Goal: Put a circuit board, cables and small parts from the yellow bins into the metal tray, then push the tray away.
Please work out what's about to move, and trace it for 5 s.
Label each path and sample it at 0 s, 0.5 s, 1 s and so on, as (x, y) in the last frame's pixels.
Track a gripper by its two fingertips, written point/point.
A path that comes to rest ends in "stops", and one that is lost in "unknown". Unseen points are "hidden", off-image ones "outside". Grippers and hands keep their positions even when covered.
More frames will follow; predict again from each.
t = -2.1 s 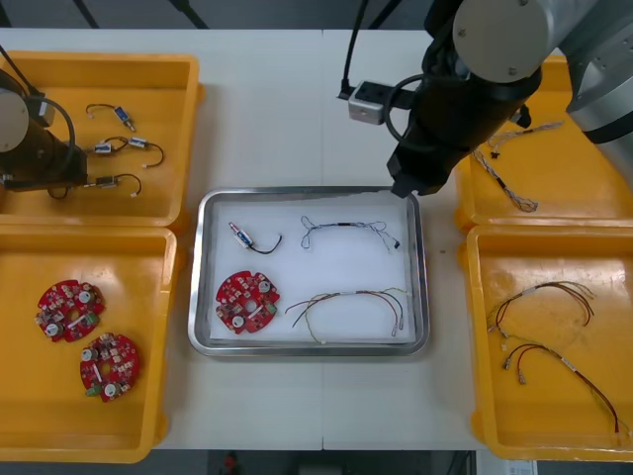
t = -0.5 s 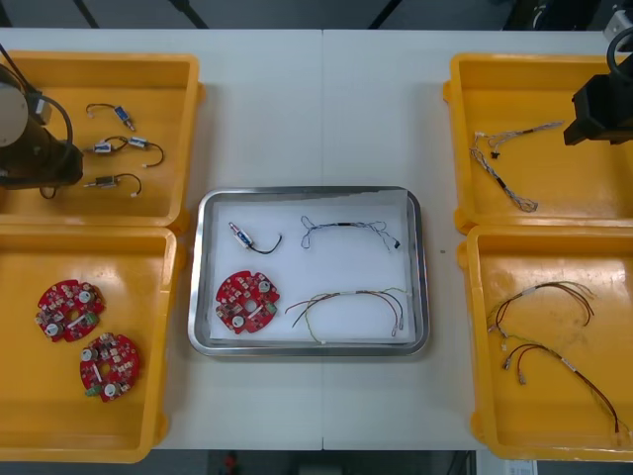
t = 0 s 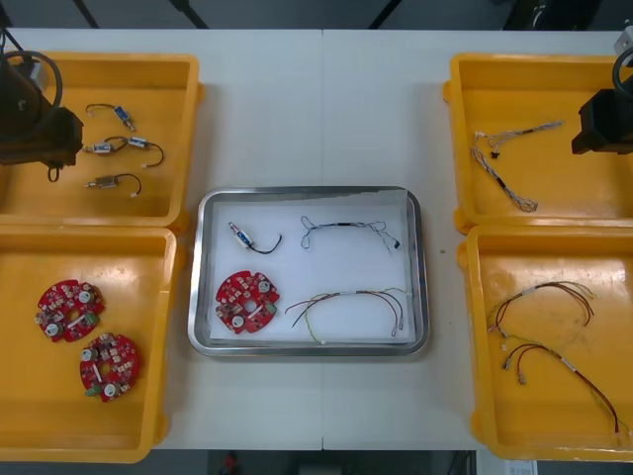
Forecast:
small metal valve with black wire: (53, 157) (78, 151) (120, 160) (171, 176) (214, 195) (239, 212) (251, 225) (254, 230) (256, 235) stops
left gripper: (46, 153)/(60, 148) (70, 148)/(84, 142) (111, 157)/(125, 149) (163, 173)/(176, 166) (207, 193)/(219, 185) (232, 210)/(244, 202) (244, 223)/(256, 215) (247, 229)/(258, 221) (247, 233)/(262, 224) (222, 228)/(241, 215) (161, 211)/(182, 197)
right gripper: (580, 142)/(591, 149) (596, 166)/(607, 174) (600, 216)/(611, 224) (600, 239)/(611, 248) (600, 253)/(611, 262) stops

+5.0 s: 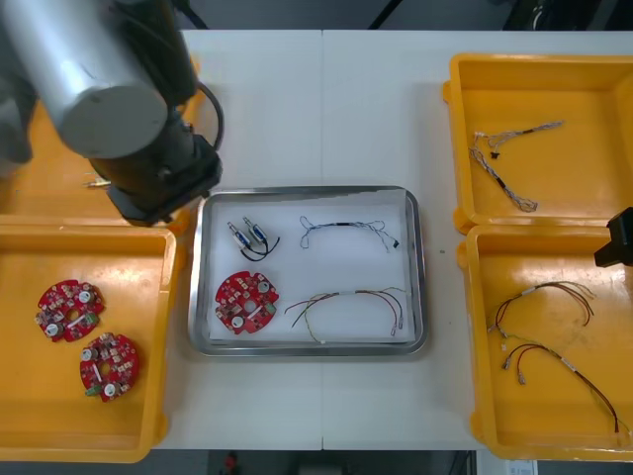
right gripper: (600, 253)/(611, 262) (555, 249)/(567, 258) (511, 245)/(522, 254) (459, 251)/(471, 260) (396, 286)/(410, 295) (351, 331)/(369, 338) (328, 354)/(348, 358) (320, 350)/(340, 352) (315, 344)/(334, 347) (315, 352)/(334, 355) (316, 360)/(334, 362)

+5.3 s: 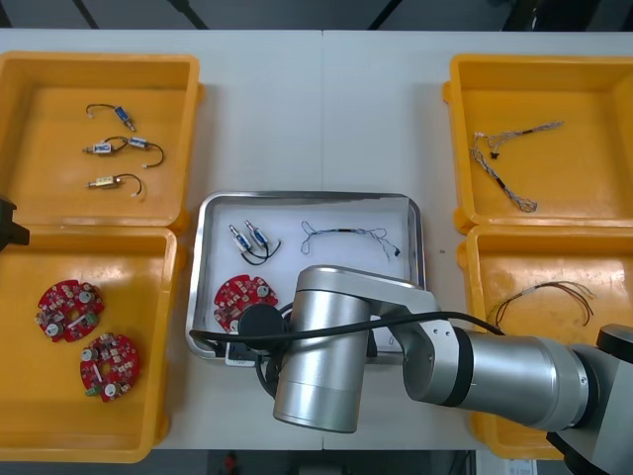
small metal valve with black wire: (257, 240) (262, 226) (281, 183) (289, 143) (284, 120) (290, 91) (283, 78) (277, 64) stops
small metal valve with black wire: (248, 243) (252, 229) (270, 186) (278, 146) (274, 123) (280, 94) (273, 81) (267, 67) stops
metal tray with paper liner: (308, 277) (312, 260) (328, 213) (336, 172) (334, 138) (336, 113) (328, 99) (320, 86) stops
round red circuit board: (245, 306) (250, 289) (270, 239) (279, 195) (283, 169) (283, 140) (275, 126) (267, 112) stops
thin grey twisted cable: (350, 237) (355, 223) (369, 178) (375, 138) (366, 103) (371, 84) (363, 72) (356, 60) stops
red, black and yellow cable: (347, 312) hidden hidden hidden hidden (368, 142) (362, 129) (355, 115) stops
right gripper: (316, 364)/(334, 367) (318, 348)/(335, 351) (335, 291)/(353, 294) (333, 246)/(351, 249) (334, 205)/(351, 208) (331, 177)/(347, 181) (330, 163)/(346, 167) (329, 148)/(345, 152) (346, 153)/(363, 158) (364, 158)/(380, 164) (405, 162)/(421, 170)

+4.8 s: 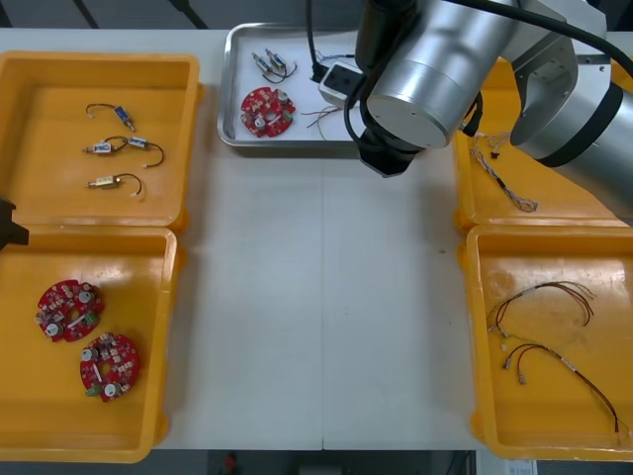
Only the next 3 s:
right gripper: (374, 160)/(391, 167) (453, 165)/(468, 173) (527, 187)/(539, 196) (597, 222)/(605, 231) (614, 238)/(622, 247) (596, 242)/(606, 251) (592, 242)/(603, 251)

